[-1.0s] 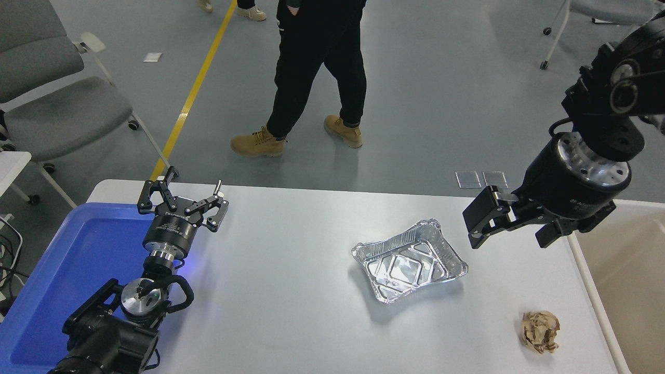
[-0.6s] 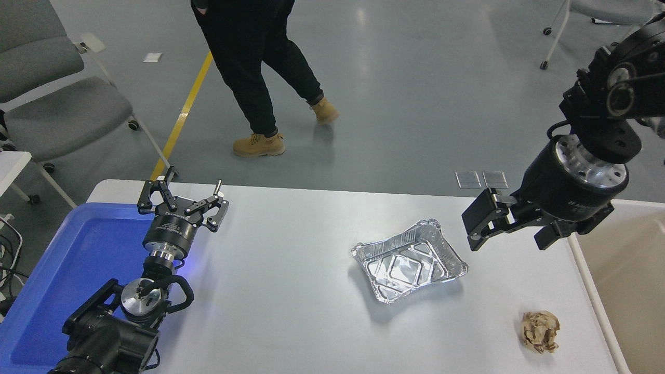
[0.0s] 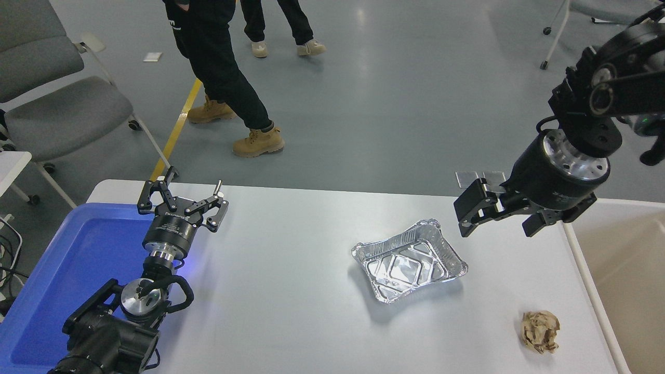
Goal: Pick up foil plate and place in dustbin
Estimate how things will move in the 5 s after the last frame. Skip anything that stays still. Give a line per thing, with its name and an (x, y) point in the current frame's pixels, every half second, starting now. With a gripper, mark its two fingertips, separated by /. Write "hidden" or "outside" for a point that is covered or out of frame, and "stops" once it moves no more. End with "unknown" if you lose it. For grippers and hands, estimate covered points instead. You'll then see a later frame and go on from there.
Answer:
aluminium foil tray: (409, 261) (409, 261) (409, 261) (409, 261) (409, 261) (410, 260) (414, 257) (412, 250) (430, 213) (495, 143) (584, 72)
robot's right gripper: (468, 233)/(527, 233) (462, 220)/(513, 217) (451, 226)/(493, 217) (435, 239)/(473, 230) (436, 247)/(472, 237) (447, 251)/(467, 245) (455, 251)/(459, 250) (455, 250)/(455, 250) (472, 221)/(472, 221) (540, 157)/(540, 157) (626, 103)/(626, 103)

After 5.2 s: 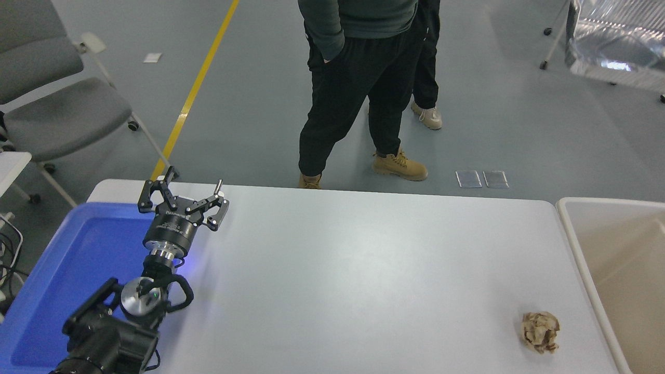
aluminium foil tray: (625, 39) hidden hidden (663, 204) (658, 261) (645, 274) hidden hidden hidden hidden hidden
robot's right gripper: outside outside outside outside outside outside outside (658, 150)/outside (595, 95)/(628, 125) (535, 127)/(579, 145) (462, 182)/(511, 183)

